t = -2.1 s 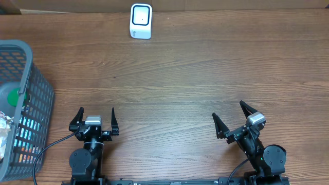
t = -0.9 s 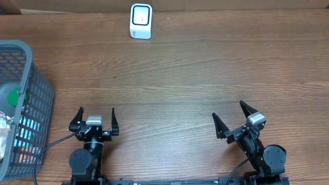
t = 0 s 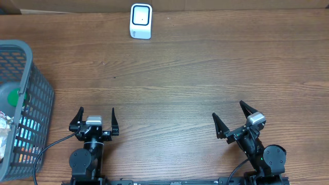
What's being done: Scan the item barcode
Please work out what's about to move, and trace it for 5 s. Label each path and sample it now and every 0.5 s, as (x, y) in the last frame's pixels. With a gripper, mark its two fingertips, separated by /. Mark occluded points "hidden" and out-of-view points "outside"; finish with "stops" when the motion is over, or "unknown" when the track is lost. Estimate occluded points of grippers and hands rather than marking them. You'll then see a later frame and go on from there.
robot's left gripper: (83, 108)/(112, 109) (83, 108)/(112, 109) (83, 108)/(112, 108) (82, 105)/(111, 104) (83, 75)/(112, 74) (95, 45)/(123, 45) (3, 48)/(28, 26) outside (2, 115)/(19, 94) (8, 104)/(27, 85) (9, 104)/(28, 85)

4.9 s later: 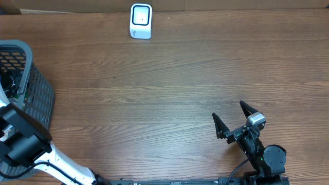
jar with green lid: (19, 98) (19, 98) (19, 96) hidden hidden hidden (6, 57) (47, 33) (148, 64) (173, 75) (180, 81)
robot's left gripper: (9, 104)/(28, 85) (7, 104)/(28, 84) (3, 100)/(24, 81) (14, 107)/(34, 88) (18, 103)/(32, 90) (13, 100)/(26, 88) outside (42, 29)/(60, 19) (154, 59)/(170, 60) (175, 81)/(188, 84) (171, 79)/(192, 85)

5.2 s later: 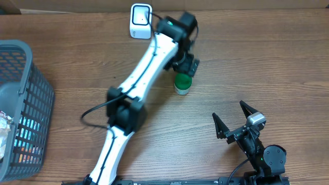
beige and brown snack pouch: (3, 133) (3, 133) hidden (3, 133) (3, 133) (3, 133) (3, 133) hidden hidden hidden (94, 51)
robot's left gripper: (168, 68)/(191, 73) (61, 31)/(91, 21) outside outside outside outside outside/(7, 112) outside outside outside (90, 34)/(90, 34)

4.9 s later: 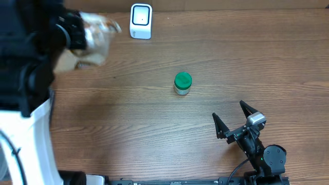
beige and brown snack pouch: (85, 42) (130, 87) (129, 114) (129, 114) (129, 114) (129, 114) (129, 114) (131, 110) (131, 104) stops
robot's left gripper: (74, 19)/(74, 19) (130, 69)/(130, 69) (123, 68)/(145, 67) (115, 73)/(139, 72) (100, 69)/(127, 67) (122, 98)/(135, 96) (133, 99)/(133, 99) (139, 102)/(139, 102) (130, 89)/(132, 89) (128, 102)/(128, 102) (133, 100)/(133, 100)

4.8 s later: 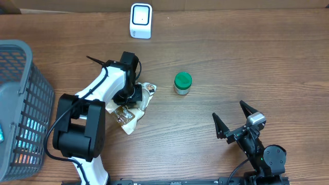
robot's left gripper: (132, 103)/(133, 103) (128, 82)/(128, 82) (93, 39)/(103, 36) outside/(9, 48) outside/(8, 102) (20, 133)/(29, 118) (25, 138)/(34, 123) (28, 133)/(32, 127) (29, 131)/(29, 131) (2, 109)/(5, 104) (27, 131)/(37, 116)

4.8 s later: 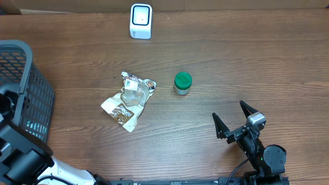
teal plastic packet: (28, 129) (28, 129) (28, 129) (11, 95) (8, 89) (11, 98) stops
robot's left gripper: (17, 124)/(28, 108) (27, 134)/(39, 118) (33, 128)/(34, 127) (14, 114)/(14, 114) outside outside outside outside/(16, 88) (3, 102)/(23, 94) (12, 100)/(29, 95) (18, 98)/(19, 97)

